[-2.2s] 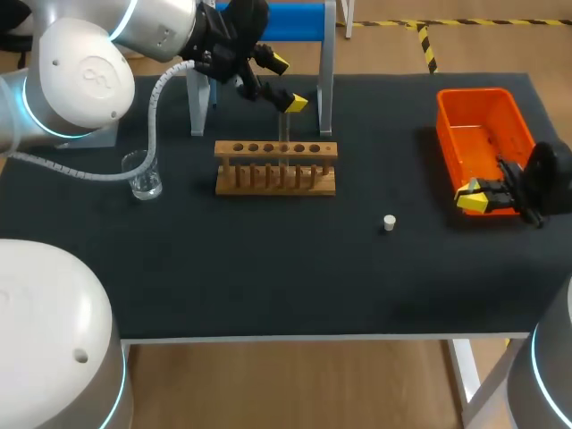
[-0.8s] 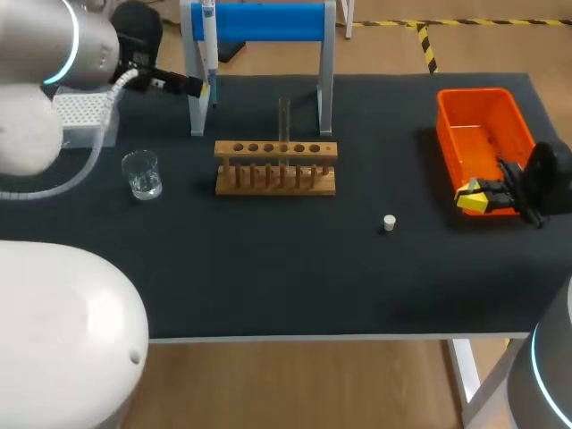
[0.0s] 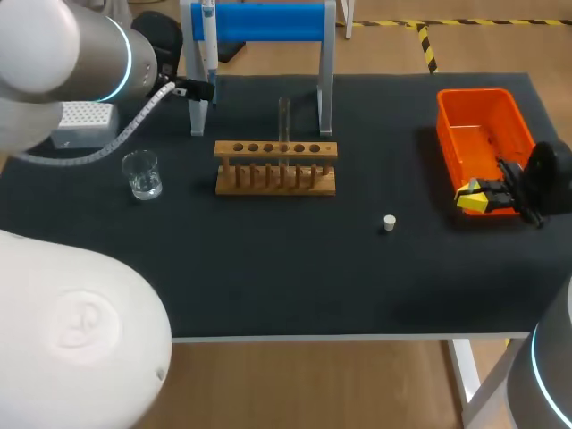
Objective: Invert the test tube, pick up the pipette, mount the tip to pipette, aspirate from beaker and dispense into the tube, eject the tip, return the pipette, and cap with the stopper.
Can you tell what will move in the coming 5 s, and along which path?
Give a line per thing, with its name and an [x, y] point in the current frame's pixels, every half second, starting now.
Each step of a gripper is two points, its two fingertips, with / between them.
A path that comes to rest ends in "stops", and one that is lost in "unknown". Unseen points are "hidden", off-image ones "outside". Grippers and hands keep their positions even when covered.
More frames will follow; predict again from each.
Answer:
robot's left gripper: [163, 77]/[208, 89] [164, 58]/[210, 66] [176, 49]/[221, 56] [187, 39]/[230, 43] [197, 31]/[229, 34] [201, 30]/[227, 32] [199, 24]/[226, 26] [201, 23]/[221, 24] stops

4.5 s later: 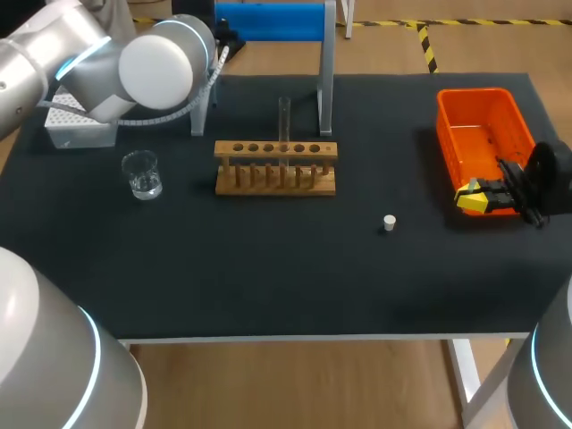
white and blue pipette: [211, 46] [212, 46] [212, 46] [212, 41] [211, 20] [201, 11] [189, 17] [187, 19] [187, 24] [184, 27] [183, 18]
robot's left gripper: [200, 22]/[220, 22] [200, 22]/[220, 22] [202, 22]/[220, 23] [204, 18]/[216, 19] outside outside outside outside outside/[204, 2] outside/[198, 7] outside/[196, 2]

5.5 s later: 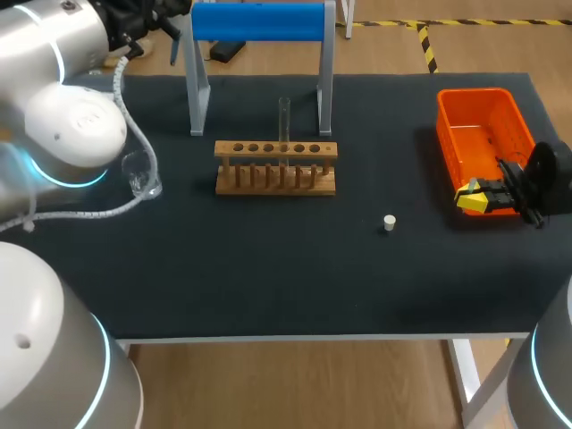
white and blue pipette: [181, 9] [196, 20] [211, 30] [225, 41] [262, 64] [300, 80] [338, 80] [340, 68] [338, 64] [336, 60] [335, 60]
robot's left gripper: outside outside [221, 2]/[223, 14] [240, 19]/[234, 30] [277, 43]/[275, 56] [314, 56]/[318, 70] [352, 58]/[356, 72] [354, 44]/[358, 57] [352, 42]/[355, 54] [350, 41]/[352, 52] [348, 38]/[350, 49]

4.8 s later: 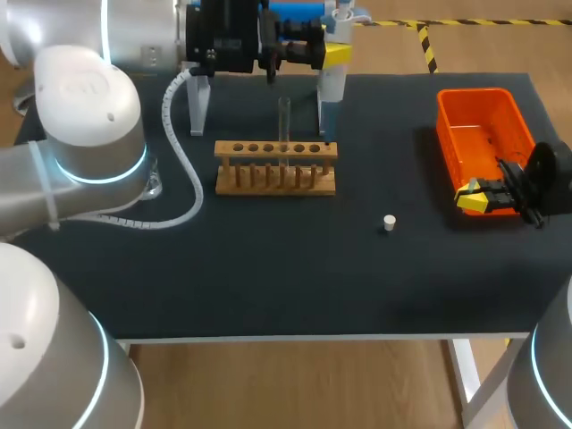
translucent blue pipette tip: [468, 193] [468, 193] [468, 193] [447, 187] [420, 182] [391, 179] [362, 176] [350, 174] stops
robot's right gripper: [455, 200]/[454, 197] [455, 200]/[454, 197] [455, 200]/[454, 197] [445, 196]/[444, 194] [393, 179]/[392, 177] [352, 181]/[351, 178] [338, 181]/[337, 178] stops

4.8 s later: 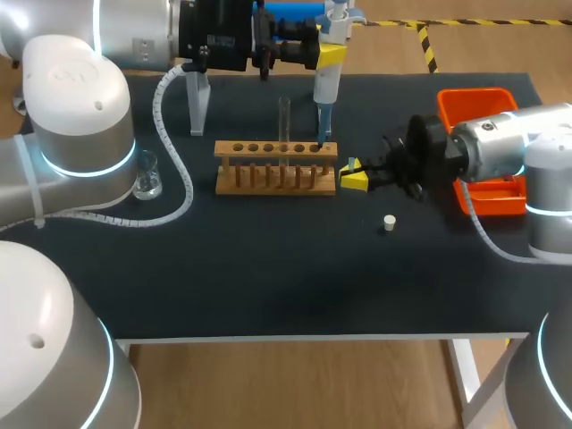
translucent blue pipette tip: [350, 174] [345, 173] [340, 172] [331, 171] [322, 169] [315, 166] [314, 162] stops
robot's right gripper: [338, 181]/[337, 179] [338, 181]/[336, 178] [328, 178]/[327, 176] [318, 174]/[317, 172] [310, 175]/[309, 173] [302, 172]/[300, 169] [300, 166]/[299, 164] [299, 166]/[298, 163] [303, 173]/[302, 171] [303, 172]/[302, 169] [304, 167]/[303, 164]

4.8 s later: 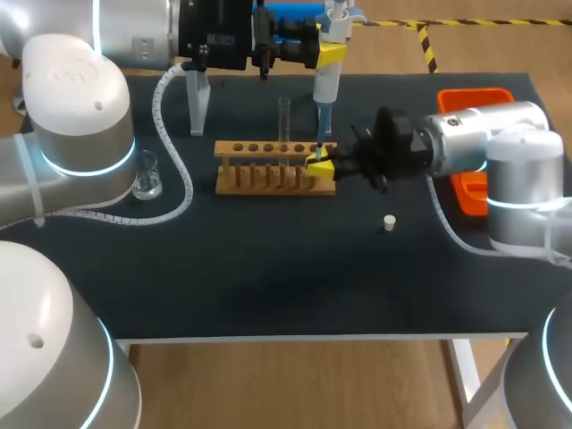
white and blue pipette: [331, 60] [331, 58] [331, 56] [332, 55] [330, 60] [330, 60] [330, 60] [330, 60] [281, 55] [197, 55] [137, 63]
translucent blue pipette tip: [317, 163] [318, 159] [318, 156] [318, 152] [317, 156] [317, 156] [317, 156] [317, 156] [273, 145] [198, 145] [152, 148]
robot's left gripper: [343, 37]/[346, 47] [343, 36]/[346, 47] [343, 35]/[346, 46] [344, 31]/[346, 42] [343, 36]/[345, 47] [343, 36]/[345, 47] [343, 36]/[345, 47] [343, 36]/[345, 47] [291, 29]/[294, 40] [203, 33]/[207, 43] [142, 40]/[146, 50]
robot's right gripper: [304, 169]/[303, 166] [304, 164]/[303, 161] [303, 162]/[302, 159] [303, 157]/[302, 154] [311, 176]/[300, 153] [335, 205]/[317, 170] [344, 211]/[326, 175] stops

